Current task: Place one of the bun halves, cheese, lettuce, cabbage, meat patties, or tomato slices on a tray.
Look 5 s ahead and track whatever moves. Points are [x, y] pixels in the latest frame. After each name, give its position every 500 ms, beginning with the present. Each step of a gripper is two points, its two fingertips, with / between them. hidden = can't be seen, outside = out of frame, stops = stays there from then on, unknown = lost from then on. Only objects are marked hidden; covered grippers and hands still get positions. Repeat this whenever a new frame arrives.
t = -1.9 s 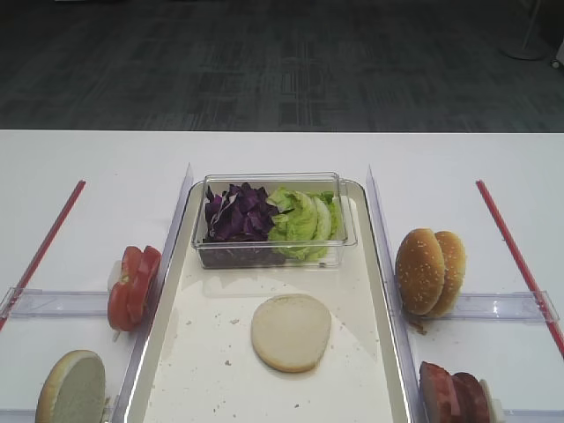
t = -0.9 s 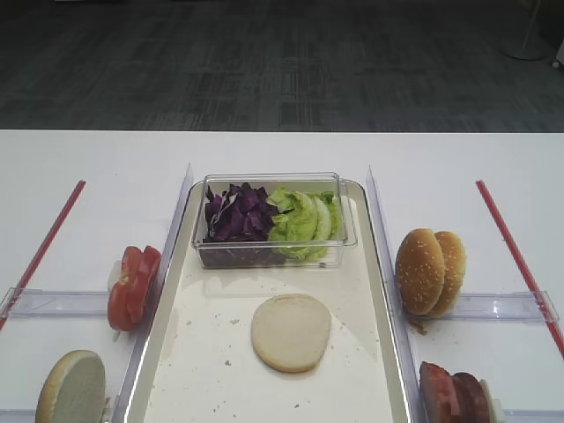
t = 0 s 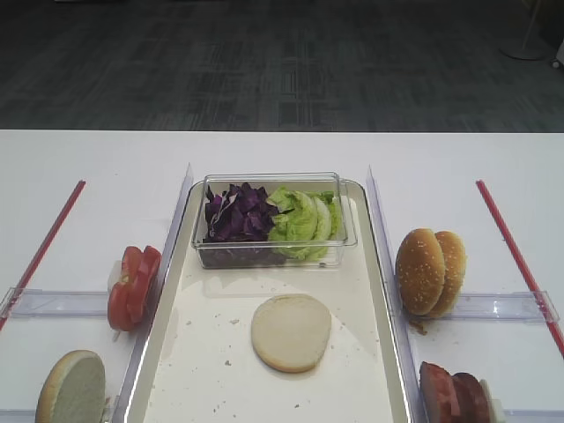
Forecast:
black robot gripper: outside outside outside outside outside outside outside [551, 154]/[562, 156] [537, 154]/[562, 156] [515, 153]/[562, 155] [508, 156]/[562, 157]

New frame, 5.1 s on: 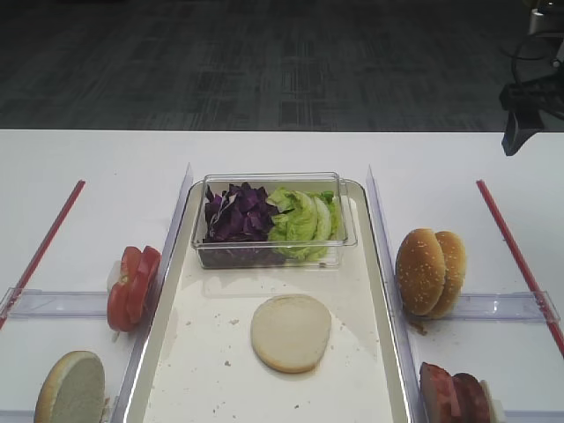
black robot gripper: [508, 156]/[562, 158] [507, 159]/[562, 161] [467, 156]/[534, 158] [426, 153]/[505, 155] [381, 164]/[458, 164] [335, 174]/[410, 174] [289, 185]/[363, 183] [274, 202]/[347, 199] [267, 215]/[337, 212] [265, 225]/[332, 223] [274, 223]/[327, 222]

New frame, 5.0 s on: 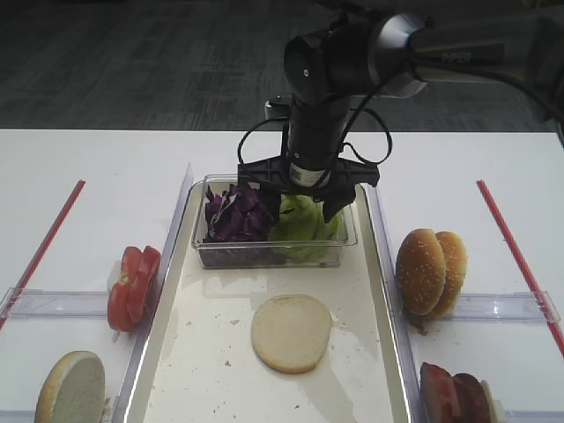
green lettuce leaf: [296, 222] [298, 224] [299, 224] [300, 223] [300, 223] [300, 224] [301, 225] [301, 225] [300, 214] [293, 191] [286, 185]
black robot gripper: [275, 223]/[326, 222] [277, 235]/[318, 236] [282, 236]/[313, 238] [284, 221]/[311, 221] [280, 221]/[312, 220] [281, 233]/[311, 233] [294, 233]/[303, 233] [297, 233]/[304, 233] [294, 211]/[301, 211] [286, 184]/[293, 184] [282, 177]/[289, 177]

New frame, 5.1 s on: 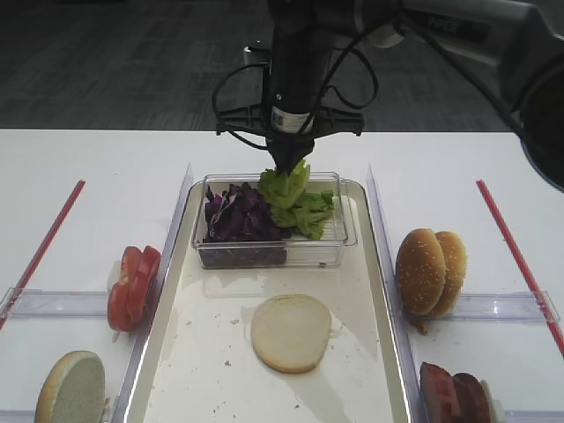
green lettuce leaf: [285, 185] [278, 179] [276, 172] [276, 164] [281, 162] [283, 172] [285, 183] [290, 203] [295, 223] [281, 260] [286, 295]
black robot gripper: [281, 176]/[288, 176] [279, 163]/[286, 163] [279, 155]/[286, 155] [282, 148]/[289, 148] [286, 146]/[293, 146] [288, 154]/[295, 154] [290, 163]/[298, 163] [295, 185]/[303, 185] [301, 206]/[309, 206] [287, 242]/[295, 242] [292, 278]/[301, 278]

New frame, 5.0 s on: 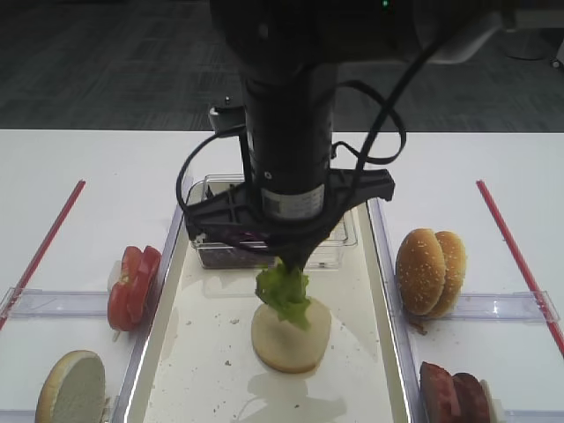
green lettuce leaf: [284, 292] [299, 319] [294, 328] [293, 338] [295, 341] [295, 341] [297, 344] [298, 346] [297, 346] [295, 343] [294, 341]
black robot gripper: [290, 275]/[299, 275] [302, 299]/[310, 299] [295, 307]/[304, 307] [293, 318]/[303, 318] [294, 321]/[305, 320] [294, 322]/[306, 320] [294, 328]/[306, 326] [294, 332]/[307, 329] [289, 335]/[314, 327] [281, 339]/[326, 323] [274, 333]/[325, 316]

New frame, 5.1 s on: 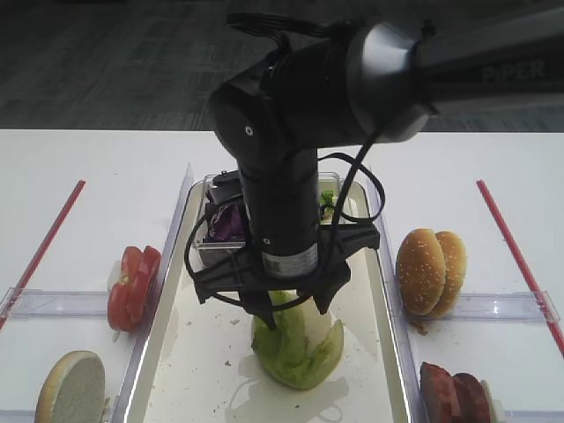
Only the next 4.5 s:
black robot gripper: [272, 330]/[323, 315] [263, 302]/[316, 287] [246, 272]/[310, 261] [239, 249]/[317, 243] [257, 228]/[339, 225] [337, 194]/[416, 193] [449, 156]/[519, 158] [504, 150]/[562, 153] [494, 149]/[562, 154] [494, 150]/[562, 154]

